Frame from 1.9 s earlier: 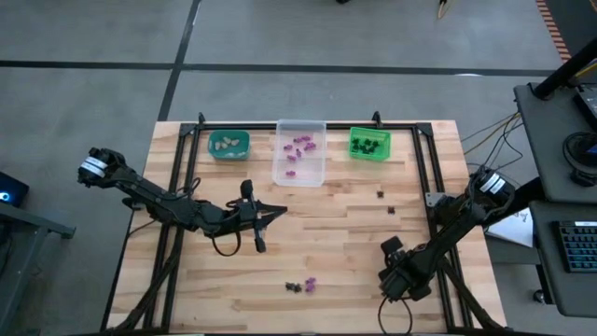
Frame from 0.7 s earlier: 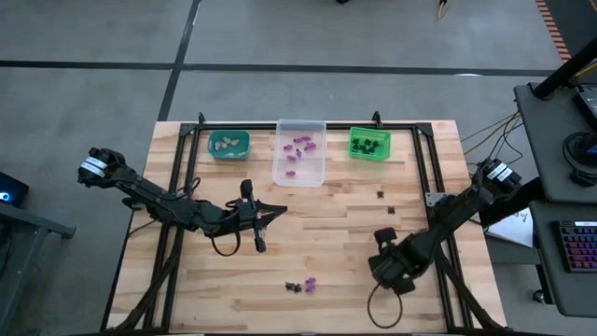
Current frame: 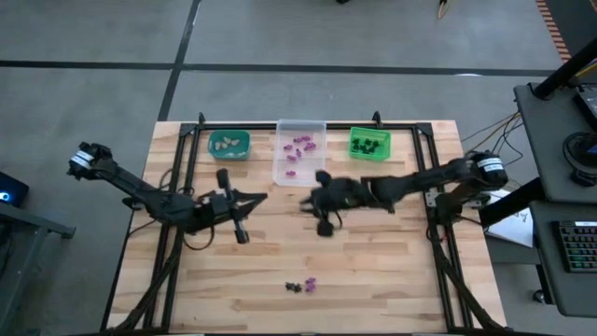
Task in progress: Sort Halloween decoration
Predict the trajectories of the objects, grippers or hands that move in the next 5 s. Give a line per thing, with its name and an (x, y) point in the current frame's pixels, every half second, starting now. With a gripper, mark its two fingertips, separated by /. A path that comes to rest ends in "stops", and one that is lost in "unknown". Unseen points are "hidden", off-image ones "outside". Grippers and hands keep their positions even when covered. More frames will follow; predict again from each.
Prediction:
small gray ghost decoration: (302, 206) (261, 158) (238, 137) (233, 134) hidden (239, 153) stops
robot's left gripper: (268, 196)/(268, 196) (246, 183)/(246, 183) (236, 178)/(236, 178) (237, 179)/(237, 179) (238, 180)/(238, 180) (241, 183)/(241, 183) (251, 194)/(251, 194) (260, 208)/(260, 208) (273, 233)/(273, 233) (285, 261)/(285, 261) (294, 283)/(294, 283)
robot's right gripper: (300, 211)/(300, 207) (260, 157)/(261, 153) (237, 134)/(239, 131) (237, 135)/(240, 132) (237, 137)/(242, 131) (244, 144)/(246, 138) (278, 164)/(278, 159) (309, 198)/(308, 194) (324, 234)/(323, 229) (318, 257)/(318, 254) (310, 273)/(310, 270)

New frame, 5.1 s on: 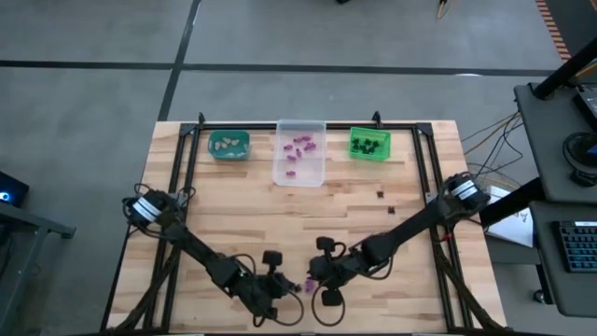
black toy spider: (289, 286) (289, 286) (285, 263) (284, 262) (284, 261) (283, 258) (282, 258) (282, 259) (280, 259) (274, 260) (274, 260)
robot's left gripper: (293, 285)/(293, 285) (290, 285)/(290, 285) (286, 265)/(286, 265) (278, 265)/(278, 265) (279, 267)/(279, 267) (284, 256)/(284, 256) (274, 260)/(274, 260) (276, 257)/(276, 257) (281, 255)/(281, 255) (270, 263)/(270, 263) (271, 259)/(271, 259)
robot's right gripper: (308, 277)/(308, 273) (304, 282)/(304, 279) (301, 281)/(301, 278) (292, 259)/(292, 256) (290, 256)/(290, 253) (287, 259)/(287, 257) (286, 257)/(286, 254) (286, 256)/(287, 253) (283, 256)/(283, 254) (284, 257)/(285, 254) (280, 263)/(280, 260)

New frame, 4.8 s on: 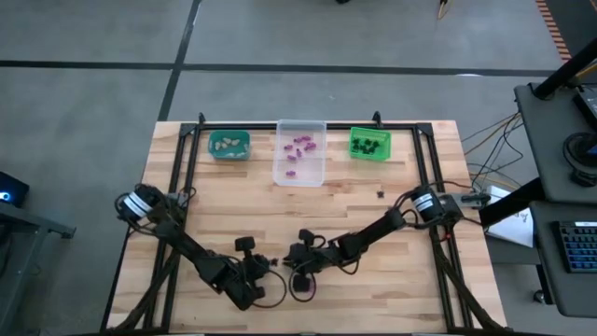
black toy spider: (273, 261) (274, 258) (260, 245) stops
robot's left gripper: (269, 260)/(269, 260) (274, 256)/(274, 256) (266, 250)/(266, 250) (257, 246)/(257, 246) (259, 251)/(259, 251) (258, 241)/(260, 247) (257, 233)/(260, 249) stops
robot's right gripper: (283, 263)/(283, 260) (274, 261)/(275, 258) (279, 254)/(279, 251) (282, 254)/(283, 251) (283, 238)/(283, 235) (283, 235)/(283, 232) (284, 247)/(284, 244) (287, 251)/(287, 249) stops

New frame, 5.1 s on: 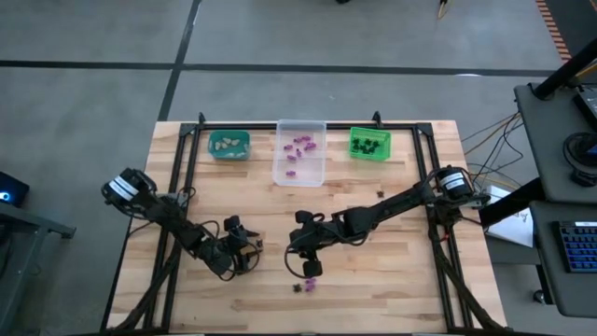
black toy spider: (259, 244) (259, 244) (259, 244) (261, 245) (266, 248) (280, 245) (303, 219) (325, 175) (341, 157) (360, 143) (363, 143)
robot's left gripper: (258, 234)/(261, 248) (258, 236)/(261, 247) (259, 238)/(261, 247) (260, 240)/(261, 247) (265, 244)/(266, 250) (278, 243)/(280, 250) (306, 217)/(308, 224) (323, 173)/(325, 180) (344, 157)/(346, 163) (359, 140)/(362, 146) (360, 136)/(363, 143)
robot's right gripper: (288, 252)/(288, 249) (288, 251)/(288, 249) (289, 251)/(289, 249) (301, 253)/(300, 250) (324, 249)/(324, 246) (342, 237)/(341, 234) (352, 231)/(351, 227) (354, 228)/(353, 224) (356, 231)/(355, 228) stops

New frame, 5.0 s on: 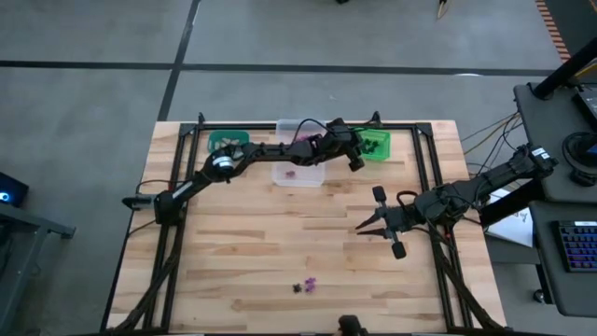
robot's left gripper: (360, 136)/(363, 143) (360, 137)/(366, 149) (343, 159)/(347, 173) (326, 177)/(329, 192) (299, 222)/(300, 237) (295, 225)/(298, 240) (292, 223)/(296, 238) (282, 246)/(285, 261) (281, 239)/(286, 254) (292, 217)/(296, 232) (290, 238)/(289, 253)
robot's right gripper: (357, 233)/(356, 230) (358, 232)/(357, 229) (361, 238)/(360, 235) (362, 225)/(361, 221) (354, 229)/(353, 226) (353, 238)/(352, 235) (357, 254)/(357, 253) (359, 261)/(360, 260) (376, 217)/(377, 216) (379, 189)/(382, 188) (363, 207)/(367, 203)

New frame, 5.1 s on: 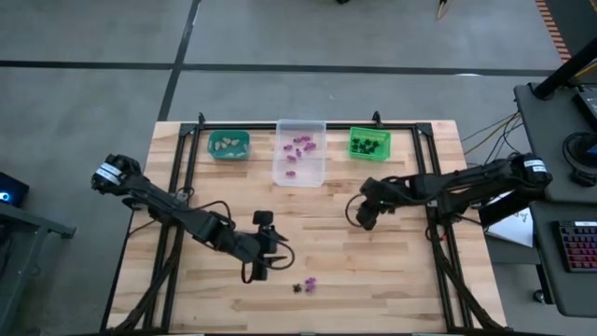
black toy spider: (298, 288) (298, 288) (298, 288) (298, 288) (298, 287) (298, 286) (299, 286) (295, 272) (292, 262) stops
robot's left gripper: (287, 241)/(286, 256) (290, 258)/(289, 272) (293, 278)/(293, 282) (296, 289)/(295, 289) (293, 282)/(293, 282) (296, 282)/(296, 282) (299, 284)/(299, 284) (298, 272)/(298, 272) (290, 257)/(290, 257) (285, 257)/(285, 257) (288, 262)/(288, 262)
robot's right gripper: (358, 210)/(361, 206) (339, 225)/(340, 220) (329, 246)/(329, 242) (324, 260)/(323, 256) (323, 259)/(322, 255) (323, 259)/(323, 256) (323, 259)/(323, 256) (322, 257)/(322, 254) (321, 250)/(321, 247) (311, 247)/(312, 244) (298, 260)/(298, 257)

